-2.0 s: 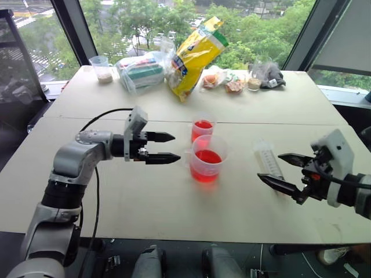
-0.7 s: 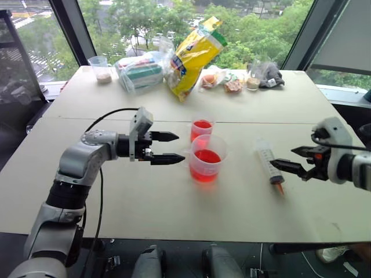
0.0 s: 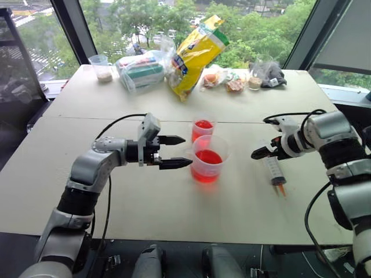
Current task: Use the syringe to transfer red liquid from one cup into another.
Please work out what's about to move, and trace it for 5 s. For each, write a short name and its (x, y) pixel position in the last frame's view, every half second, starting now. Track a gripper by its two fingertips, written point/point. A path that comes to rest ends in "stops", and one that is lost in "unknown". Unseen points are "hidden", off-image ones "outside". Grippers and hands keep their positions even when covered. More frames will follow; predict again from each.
clear syringe with orange tip: (272, 164) (276, 166) (261, 77) (240, 94) (222, 124) (211, 142) (212, 142) (212, 142) (216, 143) (216, 141) (216, 140)
left gripper: (186, 141)/(193, 162) (185, 142)/(193, 163) (185, 119)/(192, 139) (192, 112)/(197, 132) (203, 106)/(207, 127) (209, 98)/(213, 119) (209, 97)/(213, 116) (219, 101)/(221, 118) (219, 111)/(222, 116) (218, 108)/(221, 112) (219, 104)/(221, 108)
right gripper: (251, 156)/(270, 144) (259, 159)/(265, 148) (248, 65)/(269, 58) (227, 86)/(249, 80) (210, 116)/(230, 110) (200, 134)/(219, 128) (201, 135)/(219, 128) (201, 135)/(220, 129) (204, 136)/(223, 130) stops

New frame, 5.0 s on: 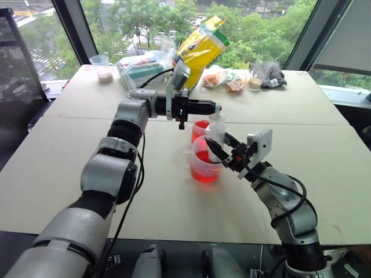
clear syringe with orange tip: (216, 140) (213, 137) (227, 87) (226, 63) (213, 89) (211, 93) stops
left gripper: (219, 104)/(221, 108) (206, 100)/(208, 113) (182, 105)/(186, 117) (178, 97)/(184, 108) (191, 70)/(197, 83) (212, 61)/(220, 74) (213, 65)/(222, 77) (216, 64)/(225, 74) (219, 65)/(225, 71) (221, 66)/(223, 68) (216, 68)/(220, 73)
right gripper: (205, 137)/(223, 131) (201, 135)/(220, 129) (212, 84)/(236, 79) (215, 53)/(236, 51) (203, 84)/(220, 81) (201, 89)/(218, 85) (200, 90)/(218, 86) (200, 90)/(218, 86) (201, 91)/(219, 87) (202, 90)/(220, 86) (200, 88)/(218, 84)

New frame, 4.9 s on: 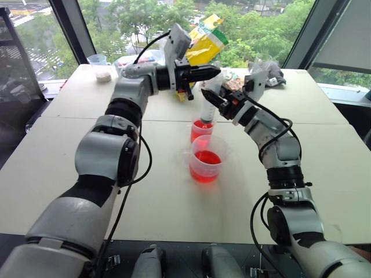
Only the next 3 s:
clear syringe with orange tip: (211, 95) (208, 93) (207, 91) (231, 118) (254, 146) (272, 167) (273, 167)
left gripper: (219, 69)/(221, 71) (206, 66)/(217, 79) (172, 69)/(182, 85) (177, 89)/(186, 106) (182, 109)/(190, 127) (185, 125)/(192, 143) (176, 126)/(182, 146)
right gripper: (201, 89)/(219, 85) (199, 86)/(217, 81) (197, 83)/(216, 79) (217, 110)/(233, 105) (237, 137)/(250, 131) (253, 158)/(268, 151) (259, 151)/(278, 134)

